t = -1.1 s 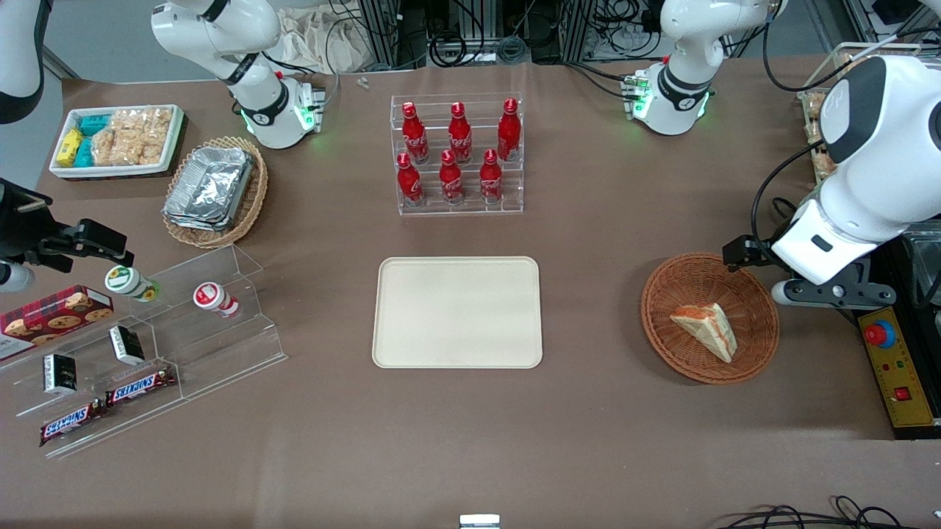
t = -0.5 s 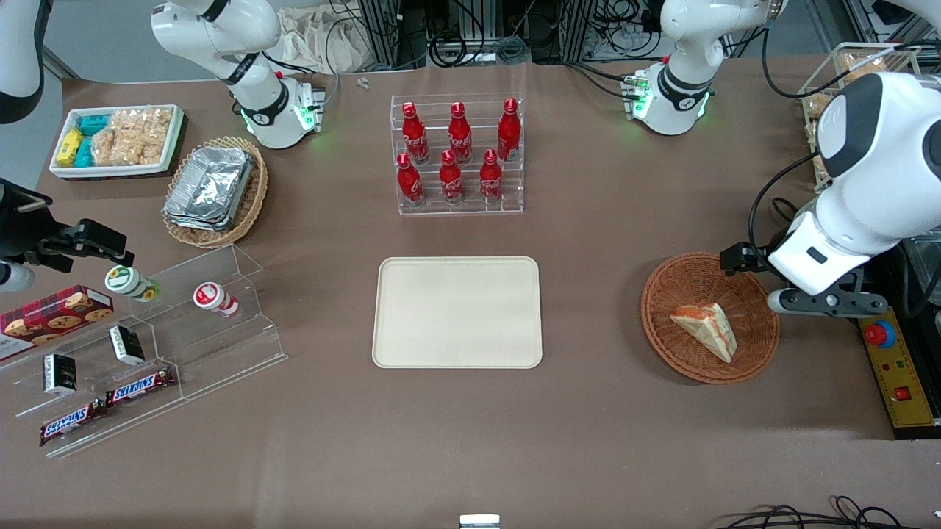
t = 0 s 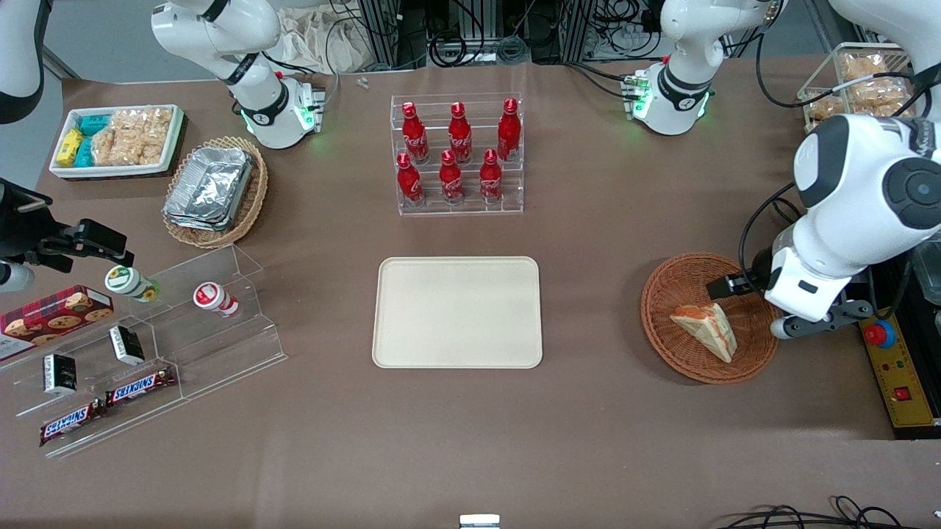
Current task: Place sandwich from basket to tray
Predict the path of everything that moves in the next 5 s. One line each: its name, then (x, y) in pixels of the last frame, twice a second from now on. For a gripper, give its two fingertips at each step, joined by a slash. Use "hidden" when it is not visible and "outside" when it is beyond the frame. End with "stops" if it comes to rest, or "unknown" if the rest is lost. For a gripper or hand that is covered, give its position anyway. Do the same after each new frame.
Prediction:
triangular sandwich: (707, 329) (707, 329) (707, 329) (707, 329) (707, 329) (707, 329) (709, 330) (719, 329) (729, 310) (694, 291) (599, 286)
gripper: (716, 304)/(763, 291) (724, 321)/(759, 297) (723, 339)/(747, 305) (710, 342)/(731, 307) (706, 341)/(726, 307) (704, 341)/(725, 308) (708, 334)/(717, 319) (724, 335)/(731, 323) (735, 307)/(741, 299) (693, 284)/(701, 278) (595, 276)/(603, 273)

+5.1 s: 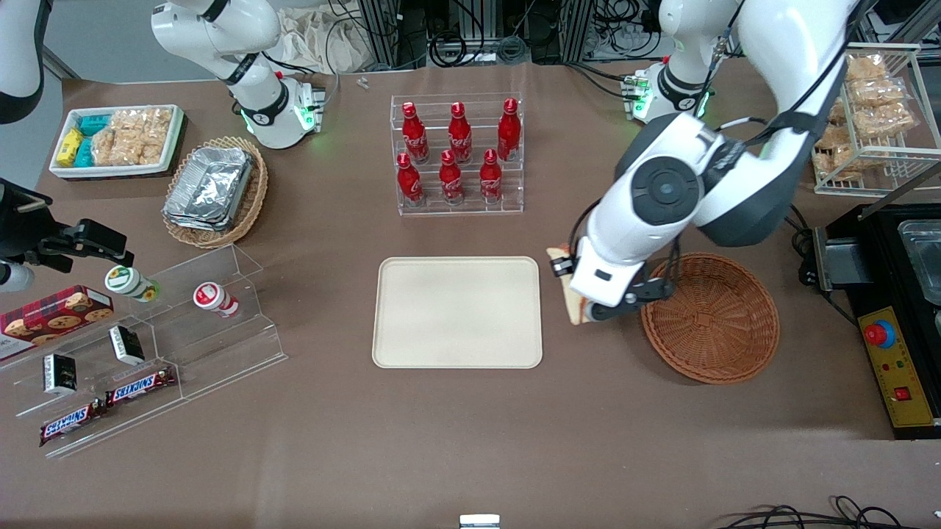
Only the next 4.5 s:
triangular sandwich: (572, 285) (540, 311) (519, 322) stops
gripper: (574, 277)/(581, 274) (529, 307)/(536, 306) (517, 315)/(524, 315) (511, 316)/(526, 315) (500, 321)/(540, 315) (530, 333)/(574, 319) (597, 308)/(647, 292) (690, 283)/(746, 276) (725, 261)/(782, 261) (756, 249)/(813, 253)

